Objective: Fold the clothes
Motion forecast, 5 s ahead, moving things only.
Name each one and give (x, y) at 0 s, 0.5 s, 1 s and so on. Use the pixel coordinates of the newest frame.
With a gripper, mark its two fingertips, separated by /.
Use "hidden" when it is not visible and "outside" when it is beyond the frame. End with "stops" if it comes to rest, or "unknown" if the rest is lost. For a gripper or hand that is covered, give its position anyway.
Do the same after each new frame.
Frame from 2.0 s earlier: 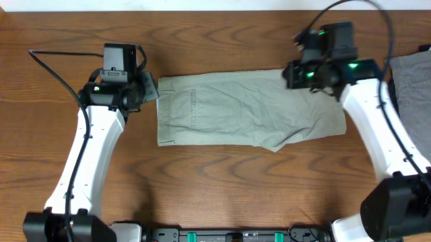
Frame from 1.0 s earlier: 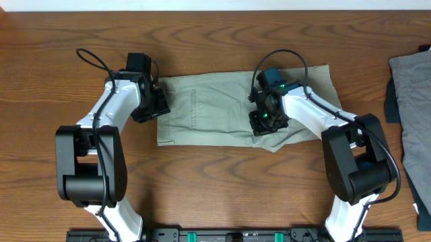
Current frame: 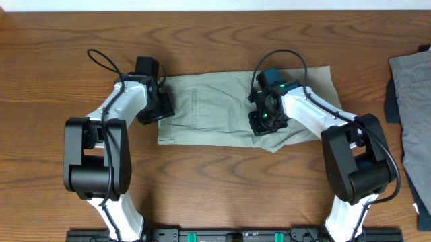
khaki green shorts: (249, 108) (249, 108) (249, 108) (249, 108) (249, 108) (249, 108) (249, 108) (248, 107) (242, 106) (230, 100) (229, 99)
robot's left gripper: (156, 119)/(171, 114) (157, 119)/(170, 115) (148, 122)/(170, 117) (142, 115)/(171, 108) (148, 120)/(176, 114) (157, 122)/(173, 118) (162, 121)/(170, 119) (167, 120)/(167, 120) (162, 101)/(163, 101) (161, 85)/(162, 84) (162, 84)/(163, 84)
robot's right gripper: (254, 133)/(256, 133) (253, 133)/(256, 133) (253, 133)/(256, 133) (252, 133)/(256, 133) (252, 133)/(256, 133) (251, 133)/(256, 133) (251, 133)/(256, 133) (255, 133)/(255, 133) (245, 119)/(247, 118) (239, 121)/(239, 121) (228, 120)/(228, 120)

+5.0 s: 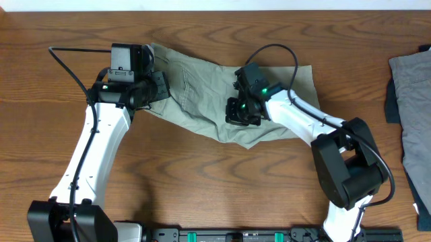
khaki green shorts: (229, 99) (225, 97) (222, 96) (219, 95) (218, 95) (218, 95) (218, 95) (221, 96) (226, 97) (231, 97) (233, 98)
robot's left gripper: (162, 84)/(163, 84) (163, 80)/(163, 80) (162, 77)/(163, 77) (162, 78)/(163, 77) (162, 78)/(163, 77) (162, 77)/(163, 77) (163, 78)/(164, 78) (163, 76)/(164, 76) (178, 76)/(179, 76) (192, 72)/(192, 73) (205, 73)/(205, 73)
robot's right gripper: (228, 120)/(228, 120) (224, 124)/(224, 124) (226, 90)/(226, 90) (206, 97)/(206, 97) (210, 75)/(210, 75) (209, 71)/(209, 71) (206, 71)/(206, 71) (258, 72)/(258, 72) (290, 103)/(290, 103) (287, 116)/(287, 116) (273, 123)/(273, 123)

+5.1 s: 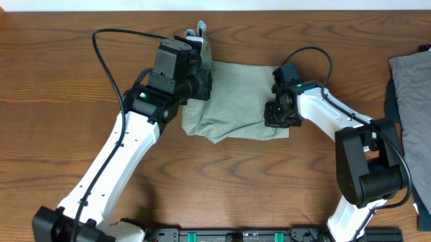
khaki green shorts: (233, 98) (235, 99) (243, 100) (243, 100) (243, 100) (244, 99) (246, 99) (247, 98) stops
robot's left gripper: (207, 73)/(207, 73) (213, 77)/(214, 77) (224, 83)/(225, 83) (225, 84)/(225, 84) (226, 80)/(227, 80) (232, 82)/(233, 82) (240, 85)/(241, 85) (255, 91)/(255, 91) (254, 92)/(255, 92) (262, 91)/(262, 91) (268, 96)/(269, 97)
robot's right gripper: (272, 124)/(272, 124) (282, 120)/(282, 120) (299, 112)/(300, 112) (297, 107)/(297, 107) (293, 113)/(293, 113) stops

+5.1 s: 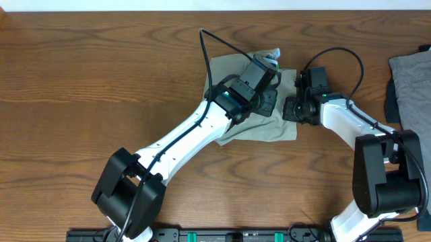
khaki green shorts: (251, 97) (250, 101) (249, 104) (251, 108) stops
robot's left gripper: (268, 96)/(269, 96) (268, 84)/(287, 91) (224, 74)/(227, 74) (224, 78)/(226, 79) (223, 86)/(225, 87) (223, 92)/(224, 92) (220, 68)/(221, 68) (244, 90)/(245, 90) (260, 117)/(260, 117) (263, 138)/(263, 139) (285, 131)/(286, 131)
robot's right gripper: (289, 113)/(289, 113) (298, 111)/(300, 111) (294, 83)/(294, 83) (260, 118)/(260, 118) (269, 136)/(269, 136) (268, 136)/(268, 136) (265, 110)/(265, 110) (290, 84)/(290, 84) (287, 92)/(287, 92) (283, 89)/(283, 89) (283, 89)/(283, 89)

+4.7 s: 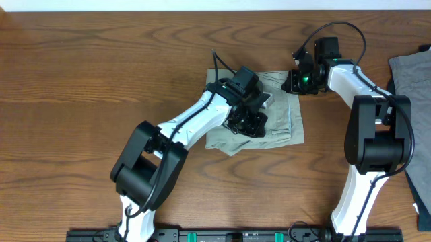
robot's left gripper: (266, 135)/(267, 135) (291, 133)/(291, 133) (284, 143)/(284, 143) (287, 135)/(288, 135) (258, 75)/(258, 75) (252, 90)/(252, 90) (245, 59)/(246, 59) (214, 69)/(215, 69) (212, 81)/(213, 81) (209, 72)/(210, 72) (210, 100)/(211, 100)
robot's right gripper: (283, 89)/(283, 89) (283, 89)/(283, 89) (283, 89)/(283, 89) (283, 89)/(283, 89) (283, 89)/(283, 89) (283, 89)/(283, 89) (281, 90)/(283, 90) (256, 104)/(256, 104) (261, 133)/(262, 133) (264, 125)/(264, 125) (277, 92)/(281, 93)

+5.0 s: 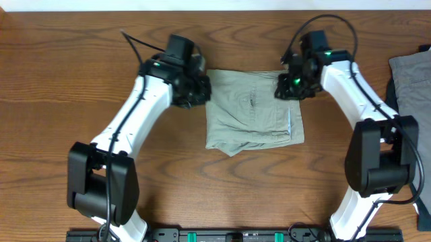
khaki green shorts: (253, 110) (253, 110) (252, 112) (241, 115) (231, 118) (229, 119) stops
robot's left gripper: (210, 100)/(211, 100) (225, 127)/(226, 127) (221, 132)/(222, 132) (193, 95)/(195, 95) (188, 77)/(192, 77) (185, 106)/(191, 104) (195, 137)/(204, 133) (204, 150)/(218, 145) (214, 156)/(225, 153) (220, 160)/(221, 159) (225, 155)/(226, 155)
robot's right gripper: (277, 92)/(281, 93) (282, 74)/(285, 74) (285, 89)/(285, 89) (284, 124)/(284, 124) (270, 128)/(270, 128) (279, 123)/(283, 123) (281, 125)/(281, 125) stops

